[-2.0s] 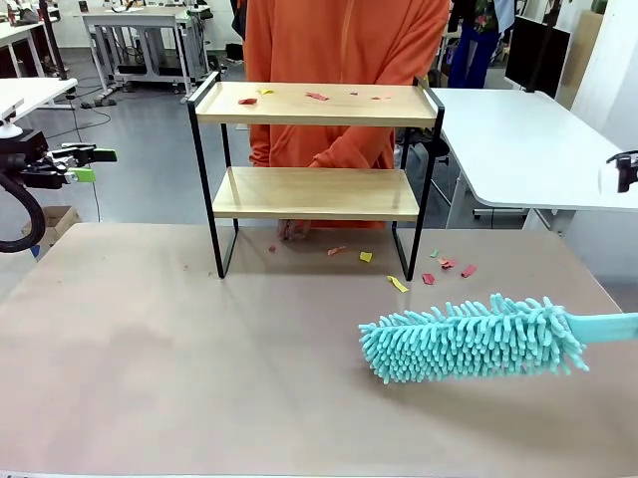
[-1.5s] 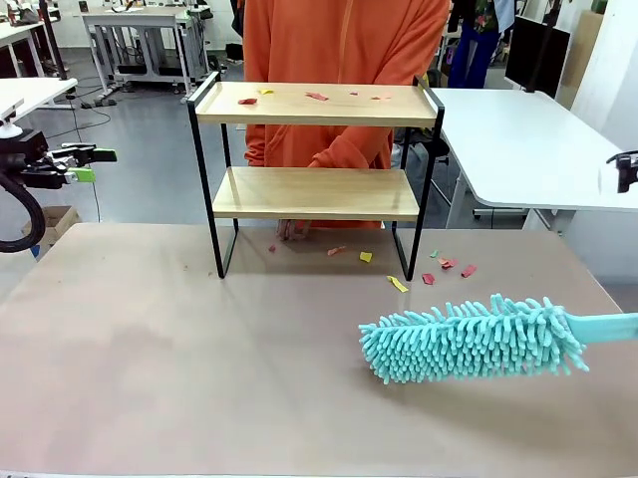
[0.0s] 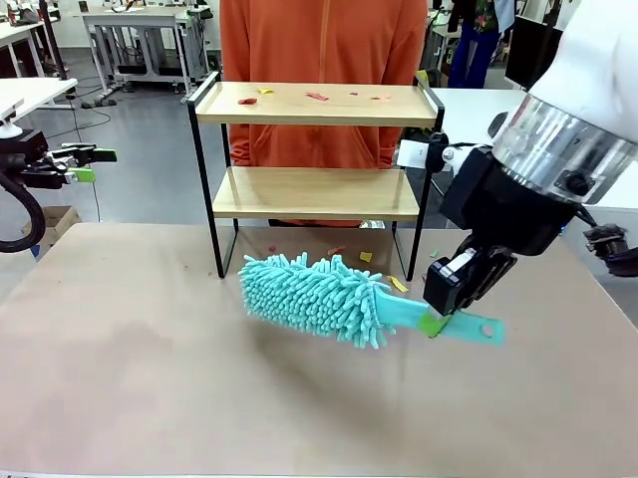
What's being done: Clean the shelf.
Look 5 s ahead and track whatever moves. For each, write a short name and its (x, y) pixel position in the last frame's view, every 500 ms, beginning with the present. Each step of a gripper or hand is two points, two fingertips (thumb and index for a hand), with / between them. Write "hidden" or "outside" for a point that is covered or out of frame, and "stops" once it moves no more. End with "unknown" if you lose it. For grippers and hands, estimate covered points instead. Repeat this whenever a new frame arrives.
turquoise microfiber duster: (356, 306) (316, 311) (281, 306) (266, 295) (259, 286) (257, 277) (245, 269) (239, 270) (243, 272) (251, 273) (283, 272)
robot's right gripper: (432, 328)/(425, 331) (365, 350)/(357, 352) (290, 348)/(281, 348) (270, 330)/(261, 329) (268, 332)/(259, 332) (258, 317)/(250, 316) (237, 308)/(230, 307) (227, 311)/(220, 311) (233, 317)/(226, 317) (236, 316)/(229, 316) (278, 319)/(272, 318)

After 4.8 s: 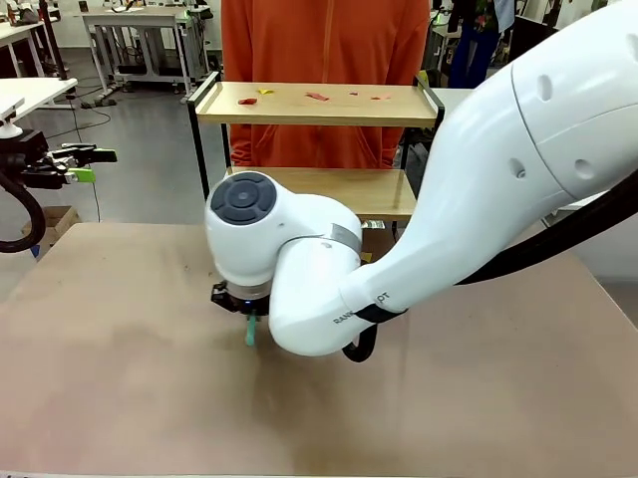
turquoise microfiber duster: (263, 273) (313, 272) (363, 270) (396, 266) (399, 263) (402, 251) (389, 257) (381, 261) (374, 265) (401, 264) (475, 320)
square yellow paper scrap: (366, 256) hidden hidden hidden hidden hidden hidden hidden (417, 254) hidden (417, 254)
robot's right gripper: (259, 317)/(253, 316) (306, 318)/(300, 316) (358, 317)/(352, 315) (408, 311)/(402, 310) (408, 309)/(401, 308) (416, 288)/(409, 287) (419, 287)/(413, 287) (432, 271)/(426, 271) (437, 291)/(432, 293) (496, 291)/(493, 293) (599, 332)/(599, 336)

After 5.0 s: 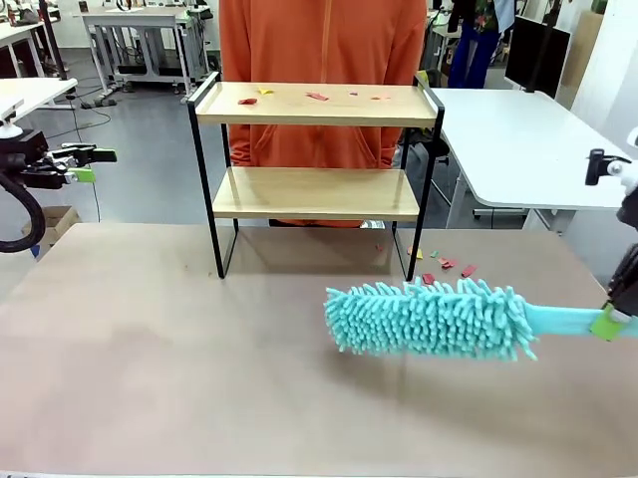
turquoise microfiber duster: (475, 320) (480, 326) (481, 328) (481, 328) (481, 328) (481, 328) (480, 326) (465, 298) (417, 185) (356, 48) (315, 12)
human hand: outside outside outside (369, 129)/(375, 138) (334, 66)/(330, 75) (334, 80)/(328, 89) (334, 80)/(328, 89) (336, 68)/(330, 73) (345, 19)/(336, 12) outside outside
robot's right gripper: (599, 332)/(599, 336) (606, 336)/(606, 340) (606, 336)/(607, 340) (606, 336)/(607, 340) (606, 336)/(607, 340) (606, 336)/(607, 341) (606, 336)/(607, 341) (598, 320)/(598, 323) (553, 218)/(551, 219) (413, 66)/(403, 61) (335, 34)/(325, 28)

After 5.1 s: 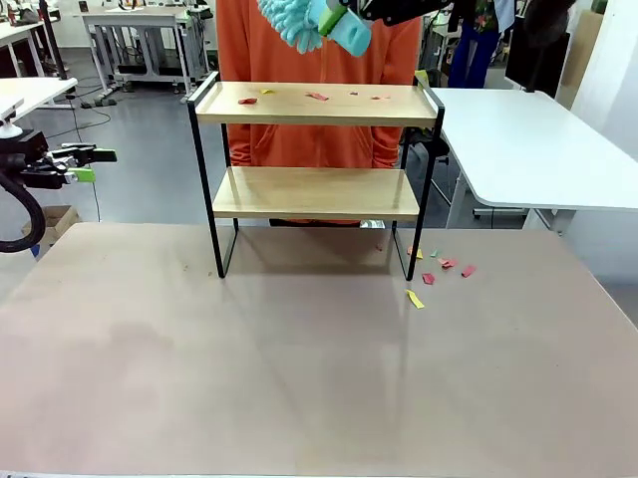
turquoise microfiber duster: (308, 10) (304, 15) (271, 30) (238, 46) (212, 49) (207, 53) (212, 74) (218, 80) (238, 80) (297, 73) (345, 79)
red paper scrap: (247, 101) (247, 101) (247, 101) (247, 101) (247, 101) (247, 101) (247, 101) (248, 101) (262, 101) (315, 100) (368, 100)
small yellow paper scrap: (265, 91) (265, 91) (265, 91) (265, 91) hidden (265, 91) hidden hidden hidden (311, 93) hidden
coral red paper strip: (317, 96) (317, 96) (317, 96) (317, 96) (317, 96) (317, 96) (317, 96) (317, 96) (318, 96) (332, 97) (374, 97)
robot's right gripper: (334, 37)/(324, 31) (332, 40)/(322, 34) (267, 51)/(256, 47) (221, 75)/(210, 70) (195, 74)/(185, 71) (193, 74)/(184, 70) (204, 97)/(195, 94) (208, 99)/(199, 96) (228, 99)/(219, 95) (297, 84)/(289, 80) (352, 104)/(344, 101)

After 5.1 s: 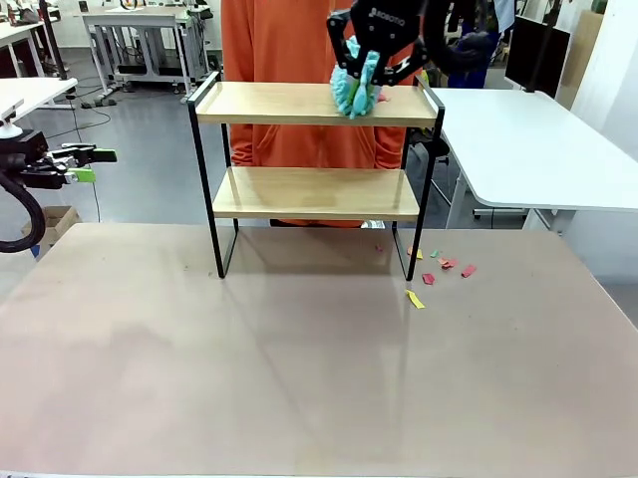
turquoise microfiber duster: (355, 80) (413, 80) (428, 60) (443, 40) (453, 40) (442, 119) (432, 198) (425, 263) (430, 271) (435, 278) (439, 284)
red paper scrap: (379, 100) hidden hidden hidden (428, 105) stops
coral red paper strip: (382, 98) hidden hidden hidden (406, 197) stops
robot's right gripper: (360, 105)/(352, 102) (424, 105)/(416, 102) (473, 70)/(463, 68) (471, 78)/(461, 77) (480, 29)/(471, 28) (469, 77)/(462, 76) (513, 198)/(509, 200) (531, 281)/(529, 285) (541, 289)/(538, 293) stops

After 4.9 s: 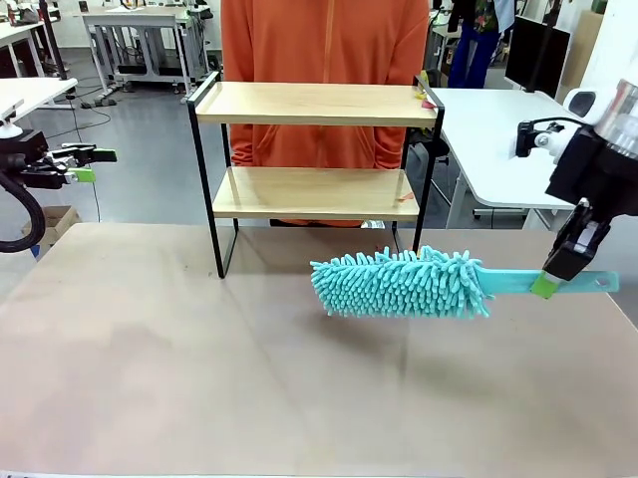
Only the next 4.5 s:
turquoise microfiber duster: (439, 284) (435, 277) (420, 252) (398, 213) stops
robot's left gripper: (95, 177)/(116, 157) (95, 177)/(116, 157) (81, 175)/(107, 155) (64, 190)/(91, 166) (69, 197)/(91, 174) (81, 192)/(103, 169) (142, 204)/(163, 171) (184, 221)/(205, 184) (245, 231)/(258, 195) (296, 245)/(304, 208)
robot's right gripper: (541, 289)/(538, 293) (541, 289)/(538, 293) (535, 248)/(536, 252) (523, 201)/(527, 205) (527, 195)/(532, 199) stops

